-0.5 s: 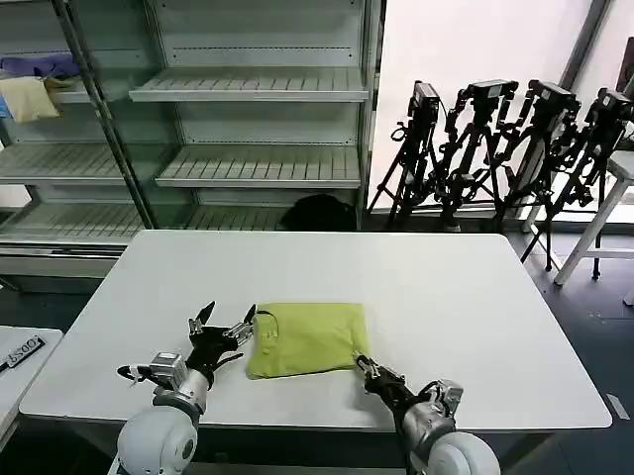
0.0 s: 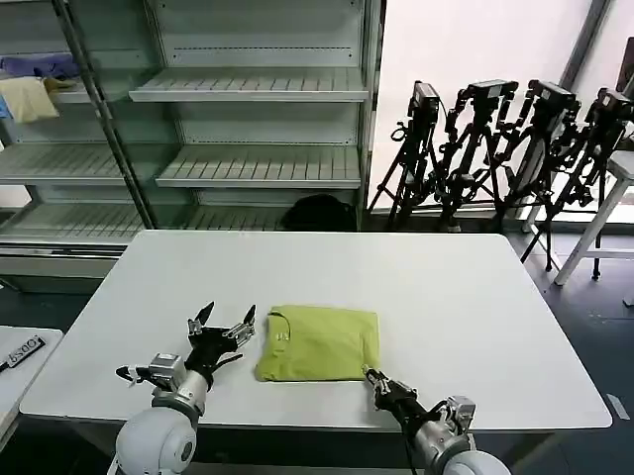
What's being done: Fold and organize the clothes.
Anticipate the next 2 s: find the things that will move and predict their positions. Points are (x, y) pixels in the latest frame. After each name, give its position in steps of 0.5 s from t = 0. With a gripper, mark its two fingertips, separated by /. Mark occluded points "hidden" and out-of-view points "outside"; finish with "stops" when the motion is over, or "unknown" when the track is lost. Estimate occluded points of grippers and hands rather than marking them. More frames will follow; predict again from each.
robot's right gripper: (352, 361)/(376, 361) (369, 365)/(399, 365) (413, 336)/(449, 333) (437, 314)/(475, 311) (439, 307)/(478, 302)

